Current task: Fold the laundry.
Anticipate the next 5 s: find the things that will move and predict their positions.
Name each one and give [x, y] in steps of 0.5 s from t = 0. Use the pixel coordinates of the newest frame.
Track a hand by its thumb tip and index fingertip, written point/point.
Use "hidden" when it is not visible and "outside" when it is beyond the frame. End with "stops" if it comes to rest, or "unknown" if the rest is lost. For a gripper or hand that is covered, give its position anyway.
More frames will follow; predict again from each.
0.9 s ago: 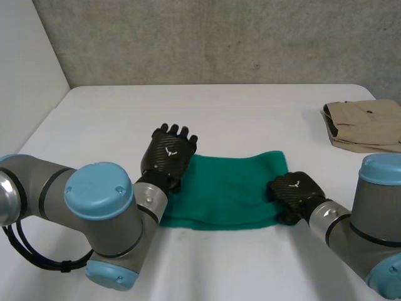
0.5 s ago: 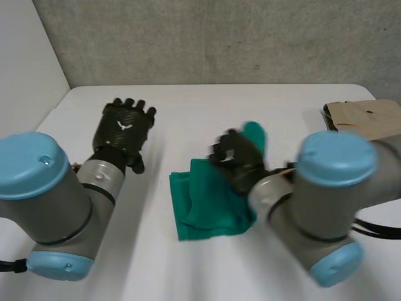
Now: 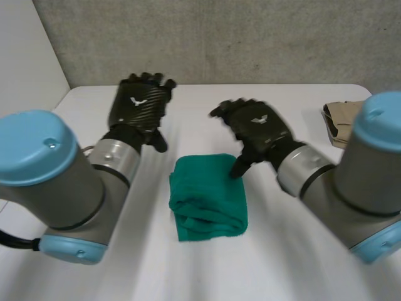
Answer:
green towel: [209, 196] [206, 196] [206, 197] [206, 197] [206, 197] [206, 197] [205, 192] [230, 173] [285, 125] [347, 89] [373, 105]
left robot hand: [163, 149]/[172, 83] [179, 210]/[184, 157] [177, 193]/[189, 136] [175, 176]/[194, 115] [174, 166]/[197, 103] [175, 167]/[197, 103] [176, 167]/[198, 103] [176, 166]/[198, 102] [175, 165]/[197, 100] [175, 167]/[196, 103] [177, 170]/[198, 107]
right robot hand: [234, 175]/[211, 114] [233, 211]/[219, 165] [227, 220]/[212, 173] [220, 230]/[205, 180] [216, 233]/[200, 183] [217, 238]/[199, 186] [217, 232]/[199, 183] [243, 198]/[227, 161] [299, 132]/[285, 106] [359, 93]/[345, 68] [386, 112]/[373, 88]

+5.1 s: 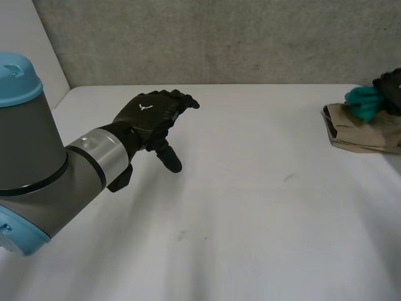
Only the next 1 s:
green towel: [374, 102] [368, 117] [375, 122]
right robot hand: [387, 108]/[374, 84] [380, 128]/[365, 105] outside

